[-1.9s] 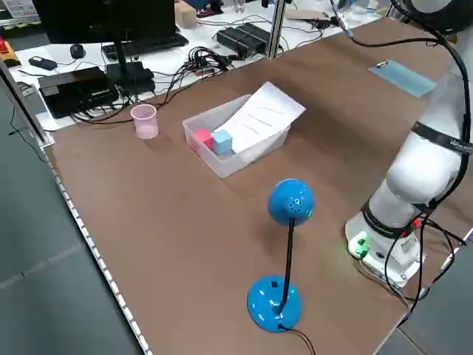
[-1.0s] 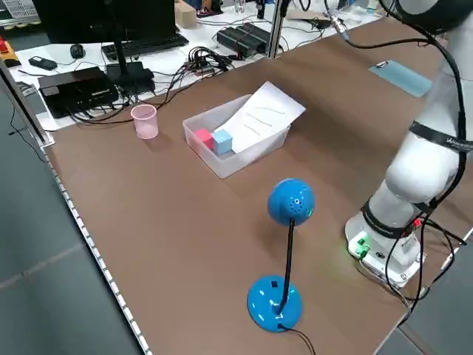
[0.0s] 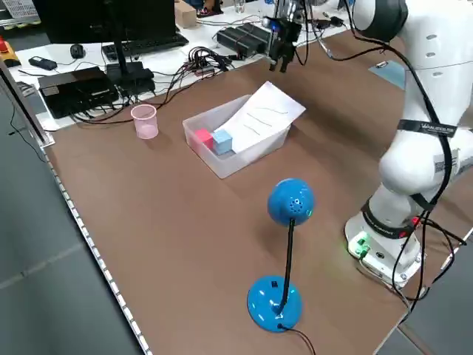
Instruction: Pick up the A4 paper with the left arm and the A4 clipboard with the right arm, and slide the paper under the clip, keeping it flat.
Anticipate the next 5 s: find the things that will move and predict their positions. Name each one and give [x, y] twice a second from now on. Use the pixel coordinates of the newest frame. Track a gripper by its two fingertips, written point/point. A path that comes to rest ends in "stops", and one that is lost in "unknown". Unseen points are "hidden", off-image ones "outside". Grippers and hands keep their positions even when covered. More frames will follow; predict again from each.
white A4 paper sheet: [259, 118] [259, 118] [259, 118] [259, 118] [259, 118] [260, 117] [261, 111] [261, 100] [261, 87] [260, 75] [262, 69]
robot's left gripper: [282, 73]/[272, 71] [288, 94]/[280, 88] [283, 107]/[276, 100] [280, 108]/[276, 104] [278, 111]/[274, 106] [276, 109]/[275, 108] [274, 100]/[274, 100] [270, 76]/[269, 76] [266, 59]/[266, 59] [267, 54]/[267, 54] [267, 48]/[267, 48]
robot's right gripper: outside [412, 3]/outside [403, 25]/[387, 22] [396, 41]/[381, 36] [392, 54]/[378, 49] [388, 65]/[375, 59] [388, 66]/[376, 61] [388, 67]/[376, 62] [387, 68]/[376, 63] [385, 68]/[377, 64] [382, 67]/[377, 65]

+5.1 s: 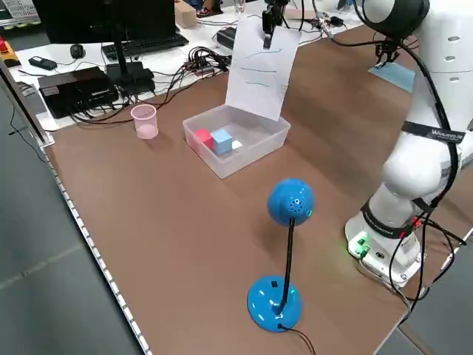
white A4 paper sheet: [262, 68] [264, 66] [266, 64] [267, 63] [267, 62] [269, 61] [276, 55] [282, 52] [285, 50] [286, 47] [286, 44]
light blue clipboard: [402, 79] [399, 67] [396, 54] [390, 45] [374, 51] [359, 58] [350, 77] [344, 88] [342, 93] [343, 97] [344, 101]
robot's left gripper: [267, 47]/[267, 47] [266, 46]/[265, 46] [267, 44]/[267, 44] [272, 42]/[272, 42] [269, 41]/[269, 41] [272, 40]/[272, 40] [280, 33]/[280, 33] [291, 27]/[291, 27] [292, 29]/[292, 29] [294, 29]/[294, 30] [294, 24]/[294, 25]
robot's right gripper: [382, 67]/[377, 65] [384, 66]/[378, 64] [382, 52]/[377, 50] [367, 34]/[366, 33] [348, 42]/[347, 41] [327, 56]/[326, 56] [320, 71]/[320, 70] [315, 79]/[315, 79] [315, 81]/[315, 80] [317, 83]/[313, 78] [321, 85]/[313, 73]

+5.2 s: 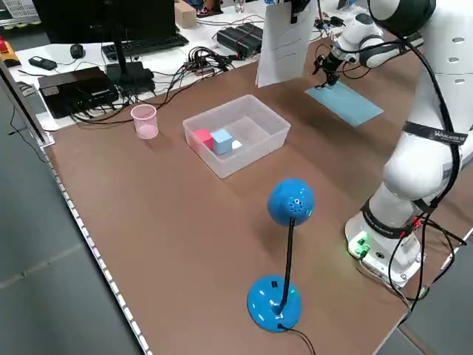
white A4 paper sheet: [286, 43] [287, 42] [295, 40] [305, 37] [316, 34] [321, 45] [326, 55] [330, 64] [334, 67] [338, 70] [343, 73]
robot's left gripper: [293, 21]/[293, 21] [295, 20]/[295, 21] [294, 14]/[294, 14] [310, 8]/[310, 8] [328, 13]/[328, 14] [343, 39]/[344, 39] [336, 42]/[337, 42] [343, 43]/[343, 44] [343, 50]/[344, 50] [351, 62]/[352, 62] [356, 69]/[357, 69]
robot's right gripper: [322, 86]/[314, 74] [328, 87]/[318, 76] [343, 63]/[327, 57] [367, 16]/[350, 15] outside outside outside outside outside outside outside

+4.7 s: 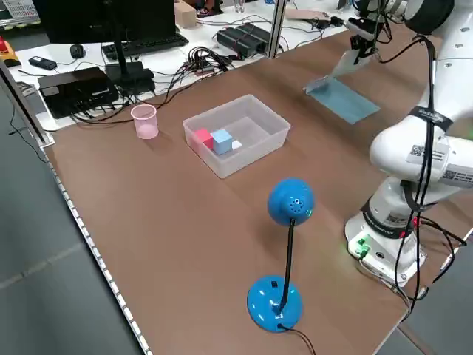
white A4 paper sheet: [340, 71] [344, 75] [349, 78] [350, 81] [347, 80] [344, 80] [341, 80] [338, 80] [340, 84] [343, 89] [345, 93]
robot's left gripper: [354, 64]/[354, 64] [358, 70]/[358, 70] [366, 68]/[366, 68] [363, 72]/[364, 72] [359, 69]/[359, 69] [357, 69]/[357, 69] [354, 69]/[355, 70] [351, 69]/[351, 69] [353, 69]/[354, 69] [350, 66]/[358, 71] [347, 53]/[362, 63]

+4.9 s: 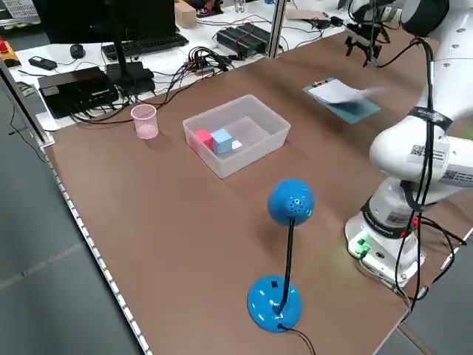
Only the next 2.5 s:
robot's left gripper: [347, 56]/[363, 66] [347, 37]/[361, 49] [321, 23]/[330, 35] [296, 8]/[302, 19] outside/[277, 8] [290, 3]/[270, 7]

